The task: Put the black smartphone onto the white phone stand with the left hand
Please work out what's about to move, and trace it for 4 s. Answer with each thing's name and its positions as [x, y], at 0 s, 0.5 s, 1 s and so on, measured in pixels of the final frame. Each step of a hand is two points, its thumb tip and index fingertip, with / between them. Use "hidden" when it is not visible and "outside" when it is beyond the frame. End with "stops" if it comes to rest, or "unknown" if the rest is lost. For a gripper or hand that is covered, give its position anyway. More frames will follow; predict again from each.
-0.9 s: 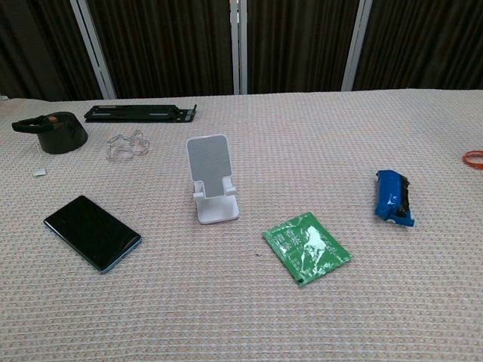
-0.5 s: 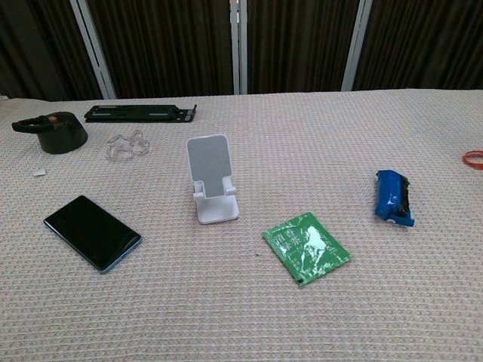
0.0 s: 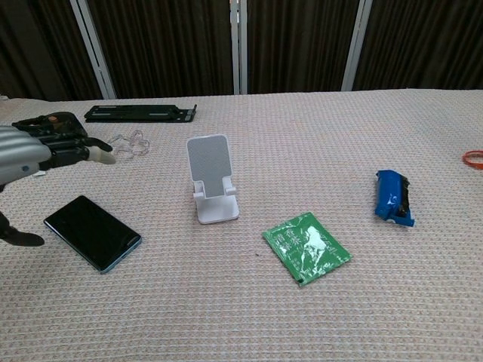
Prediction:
black smartphone: [93, 233] [93, 233] [93, 233] [94, 233] [88, 201] [142, 133] [176, 122] [193, 136] [201, 142]
left robot hand: [42, 241]/[114, 161] [58, 247]/[118, 192] [69, 252]/[123, 210] [75, 254]/[122, 218] [69, 227]/[116, 186] [119, 147]/[177, 131] [156, 135]/[217, 136] [175, 149]/[235, 156] [182, 155]/[241, 164]

